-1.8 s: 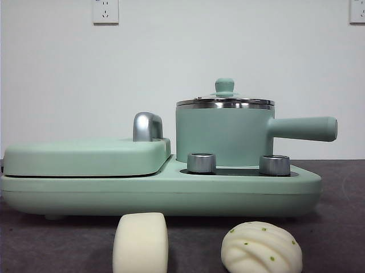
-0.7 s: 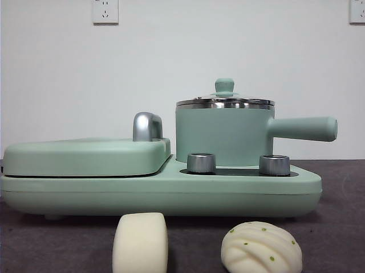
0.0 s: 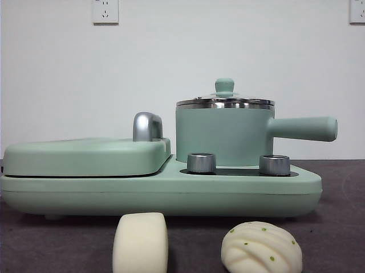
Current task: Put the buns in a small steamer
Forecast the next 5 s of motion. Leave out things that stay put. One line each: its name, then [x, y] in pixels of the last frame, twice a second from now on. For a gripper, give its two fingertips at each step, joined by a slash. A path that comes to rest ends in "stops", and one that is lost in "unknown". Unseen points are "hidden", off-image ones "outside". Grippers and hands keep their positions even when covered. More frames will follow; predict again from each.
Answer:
glass lid with green knob: [225, 96] [225, 96] [225, 96] [225, 96] [225, 96] [225, 96] [225, 96] [225, 96] [225, 88] [215, 68] [190, 53]
left gripper: outside outside [146, 53]/[176, 20] [187, 72]/[221, 50] [206, 82]/[242, 67] [209, 92]/[243, 82] [214, 94]/[238, 88] [217, 92]/[236, 88] [218, 81]/[235, 78] [208, 57]/[225, 54] [184, 41]/[201, 39]

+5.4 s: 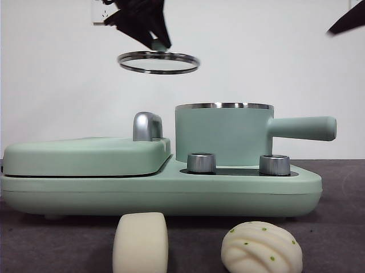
glass lid with green knob: [159, 60] [134, 63] [122, 64] [120, 64] [119, 64] [116, 64] stops
plain white bun: [140, 246] [140, 246] [140, 246] [142, 245] [167, 176] [208, 75] [216, 88] hidden hidden hidden hidden
left gripper: [154, 50]/[169, 48] [129, 54]/[144, 52] [117, 55]/[131, 53] [116, 55]/[131, 53] [115, 55]/[129, 53] [111, 55]/[126, 54] stops
right gripper: [329, 32]/[364, 94] [187, 78]/[270, 133] [90, 154]/[199, 184] [96, 227]/[179, 232] [145, 173]/[191, 170] [196, 70]/[222, 65] [207, 84]/[226, 81] [206, 113]/[222, 109] [202, 118]/[226, 116] [193, 96]/[232, 99] [201, 14]/[249, 29]

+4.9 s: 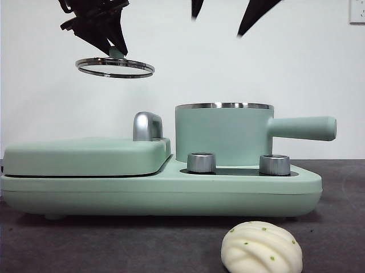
twisted bun with green specks: [262, 251] [262, 251] [262, 251] [262, 251] [262, 251] [258, 228] [241, 131] [246, 62] [244, 90] hidden hidden
right gripper: [194, 18]/[240, 35] [228, 1]/[287, 7] [219, 70]/[299, 97] [218, 237]/[312, 222] [215, 255]/[291, 242] [233, 234]/[281, 221] [225, 128]/[258, 121] [236, 60]/[259, 56] [234, 104]/[252, 100] [228, 117]/[252, 114] [225, 87]/[260, 87]

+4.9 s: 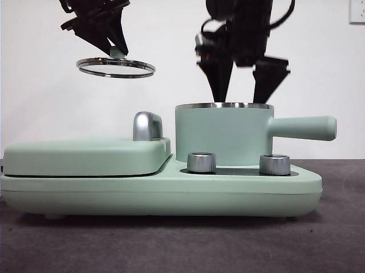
glass lid with green knob: [116, 65] [118, 65] [138, 63] [168, 60] [201, 54] [216, 56] [220, 82] [221, 87] [222, 90] [225, 94] [225, 96]
left gripper: [112, 56]/[127, 55] [114, 56]/[129, 55] [133, 53]/[147, 52] [162, 49]/[178, 47] [192, 40]/[211, 38] [207, 42]/[227, 39] [212, 70]/[232, 68] [213, 77]/[233, 75] [214, 80]/[233, 77] [218, 88]/[237, 85] [218, 91]/[237, 88]
right gripper: [221, 115]/[255, 112] [235, 18]/[272, 26] outside outside outside outside outside outside outside outside outside

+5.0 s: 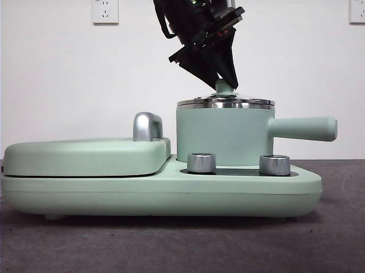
left gripper: [218, 90]/[236, 88] [212, 95]/[249, 87] [182, 32]/[222, 4] [114, 6]/[151, 0] outside outside outside outside outside outside outside

